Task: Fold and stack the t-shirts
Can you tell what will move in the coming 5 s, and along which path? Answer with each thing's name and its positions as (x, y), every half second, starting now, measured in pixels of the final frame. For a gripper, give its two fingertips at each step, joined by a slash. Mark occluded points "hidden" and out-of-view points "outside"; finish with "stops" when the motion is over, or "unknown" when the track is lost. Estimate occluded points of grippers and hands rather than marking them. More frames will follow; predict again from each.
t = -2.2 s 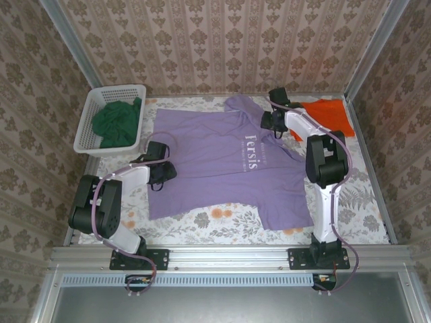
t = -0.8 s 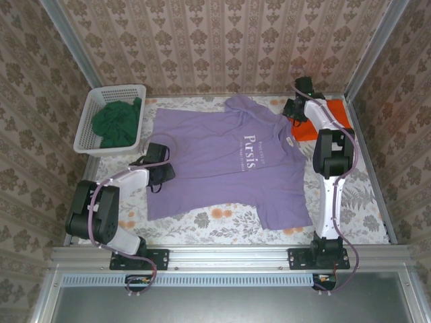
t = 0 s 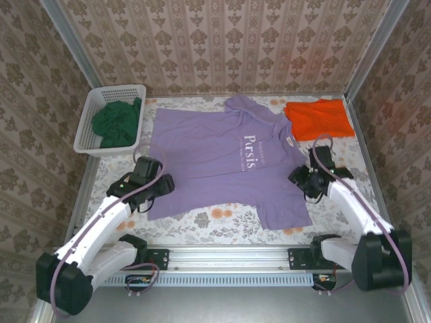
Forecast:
robot's left gripper: (155, 187)/(169, 183) (153, 221)/(163, 216) (145, 221)/(154, 214) (149, 218)/(152, 215) (155, 204)/(155, 204) (161, 187)/(161, 187) (160, 184)/(160, 184) (159, 184)/(159, 184) (159, 194)/(159, 194) (155, 204)/(155, 204) (149, 207)/(149, 207)
robot's right gripper: (292, 179)/(302, 188) (290, 193)/(300, 202) (287, 196)/(298, 204) (290, 195)/(300, 203) (300, 201)/(308, 210) (308, 217)/(313, 225) (304, 221)/(309, 230) (304, 221)/(306, 226) (307, 225)/(307, 225) (300, 222)/(300, 223) (310, 217)/(310, 218)

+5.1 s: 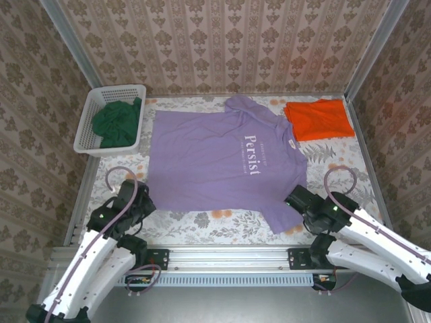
purple t-shirt: (228, 164) (227, 157) (226, 149) (226, 147) (226, 145) (226, 145) (226, 145) (226, 146) (225, 148) (222, 153) (219, 155)
robot's left gripper: (147, 205)/(147, 205) (149, 186)/(149, 186) (145, 168)/(145, 168) (149, 160)/(149, 159) (145, 154)/(156, 147) (147, 187)/(157, 181) (149, 190)/(157, 183) (152, 189)/(156, 185) (148, 187)/(148, 187) (141, 195)/(142, 195) (146, 170)/(162, 164)
robot's right gripper: (310, 213)/(310, 213) (293, 180)/(294, 180) (280, 153)/(280, 154) (275, 142)/(276, 143) (271, 130)/(282, 138) (292, 161)/(303, 170) (293, 177)/(303, 185) (296, 180)/(299, 182) (304, 180)/(304, 180) (303, 187)/(307, 191) (305, 174)/(311, 182)

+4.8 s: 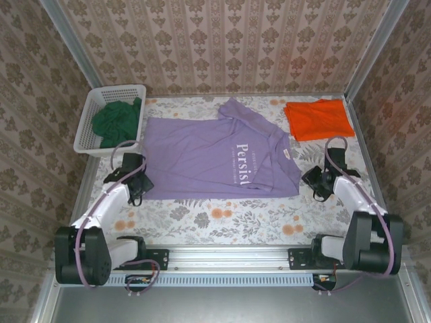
robot's left gripper: (133, 194)/(144, 186) (219, 159)/(235, 166) (266, 179)/(274, 191) (269, 187)/(274, 196) (268, 185)/(273, 194) (266, 187)/(269, 193) (265, 189)/(265, 189) (260, 178)/(260, 178) (248, 168)/(248, 168) (239, 169)/(239, 169) (230, 162)/(235, 165)
robot's right gripper: (306, 180)/(313, 187) (290, 179)/(293, 183) (285, 177)/(288, 180) (287, 179)/(290, 182) stops

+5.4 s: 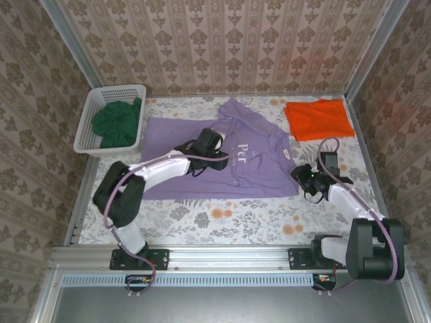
robot's left gripper: (214, 156)/(224, 159) (176, 174)/(184, 172) (157, 196)/(164, 192) (151, 205)/(159, 199) (146, 196)/(158, 188) (153, 136)/(168, 128) (156, 111)/(167, 107) (159, 121)/(171, 118) (163, 121)/(171, 120) stops
robot's right gripper: (293, 174)/(297, 180) (277, 182)/(280, 185) (277, 187)/(279, 189) (286, 199)/(289, 201) (291, 203)/(296, 207) (258, 120)/(274, 126) (252, 87)/(266, 92) (247, 95)/(258, 99) (246, 104)/(256, 108) (249, 110)/(254, 112) (250, 111)/(252, 111)

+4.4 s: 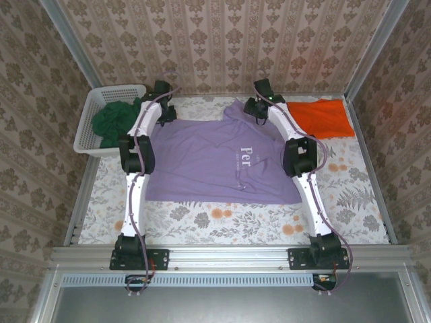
robot's right gripper: (248, 110)/(255, 112) (250, 111)/(252, 112) (251, 113)/(252, 113) (251, 103)/(252, 103) (248, 98)/(257, 100) (253, 107)/(257, 109) (252, 109)/(257, 111) (252, 111)/(255, 112) (254, 113)/(254, 113) (257, 105)/(258, 105) (264, 124)/(265, 124)

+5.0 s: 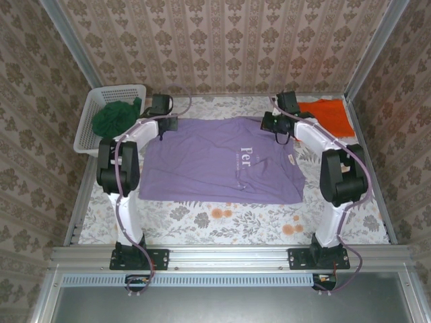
purple t-shirt: (222, 161) (221, 167) (221, 171) stops
white plastic basket: (111, 120) (111, 120) (111, 120) (111, 120) (111, 120) (110, 120) (110, 120) (110, 120) (110, 120) (116, 112) (116, 112)
robot's left gripper: (167, 122)/(167, 122) (163, 128)/(163, 128) (158, 138)/(158, 138) (143, 143)/(152, 139) (162, 128)/(174, 126) (145, 131)/(161, 130) (152, 141)/(164, 140) (150, 147)/(151, 147) (134, 156)/(142, 151) (148, 143)/(160, 138) (135, 146)/(150, 142)
robot's right gripper: (264, 124)/(264, 124) (274, 136)/(274, 137) (280, 159)/(280, 159) (288, 171)/(296, 177) (279, 146)/(284, 150) (273, 145)/(278, 148) (274, 145)/(279, 148) (275, 146)/(279, 148) (277, 146)/(281, 148) (275, 146)/(282, 151) (278, 145)/(286, 150)

